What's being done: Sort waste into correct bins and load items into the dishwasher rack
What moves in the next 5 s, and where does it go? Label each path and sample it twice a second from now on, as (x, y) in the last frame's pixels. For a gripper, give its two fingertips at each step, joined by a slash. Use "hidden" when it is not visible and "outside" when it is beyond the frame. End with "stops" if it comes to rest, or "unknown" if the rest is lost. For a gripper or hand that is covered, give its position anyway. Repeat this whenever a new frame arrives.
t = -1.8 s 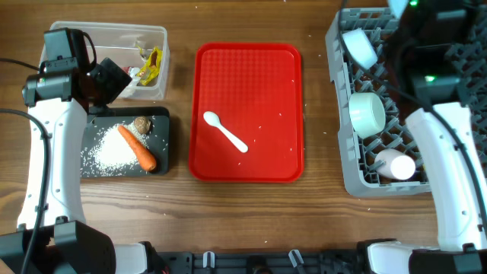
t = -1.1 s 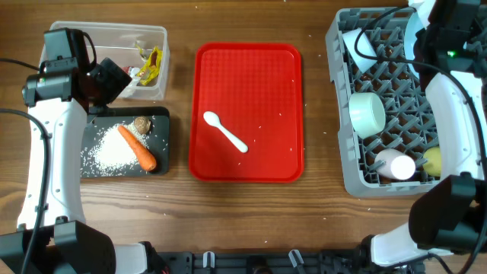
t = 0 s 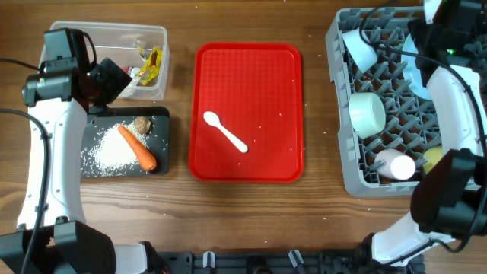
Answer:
white plastic spoon: (224, 131) (224, 131) (224, 131) (223, 132) (223, 133) (222, 135) (221, 138) (232, 132) (249, 119) (303, 90) (386, 58)
robot's right gripper: (432, 18)/(481, 4) (334, 27)/(370, 24) (228, 120)/(253, 101) (236, 143)/(257, 122) (241, 147)/(252, 136) (243, 151)/(246, 148) (227, 142)/(246, 120) (224, 140)/(235, 120) (248, 125)/(251, 122) (251, 126)/(251, 125) (420, 60)/(421, 61)

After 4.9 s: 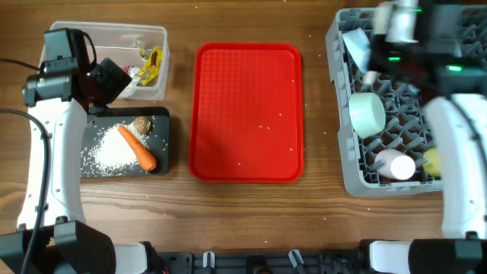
light blue plate: (431, 61) (432, 71) (433, 75) (432, 73) (432, 69) (431, 66) (431, 62) stops
white plastic spoon: (377, 47) (425, 102) (451, 128) (456, 129) (460, 129) stops
robot's right gripper: (379, 49)/(380, 50) (463, 115)/(463, 116) (457, 100)/(457, 141) (451, 93)/(463, 133) (449, 97)/(460, 135) (459, 92)/(470, 130) (455, 97)/(465, 133) (483, 71)/outside (453, 104)/(409, 143) (393, 167)/(362, 197) (372, 148)/(394, 156)

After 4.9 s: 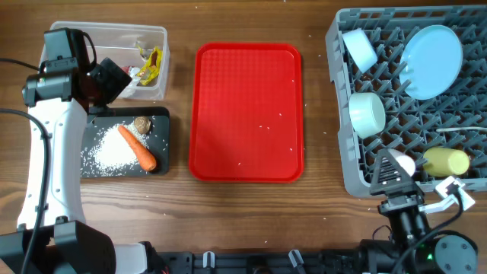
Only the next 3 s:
robot's left gripper: (93, 111)/(122, 81) (93, 111)/(122, 81) (93, 111)/(122, 81) (93, 111)/(122, 81) (87, 82)/(117, 55) (121, 143)/(155, 136) (122, 147)/(159, 143)
robot's right gripper: (380, 149)/(392, 161) (320, 160)/(357, 140) (335, 145)/(377, 135) (343, 142)/(386, 136) stops

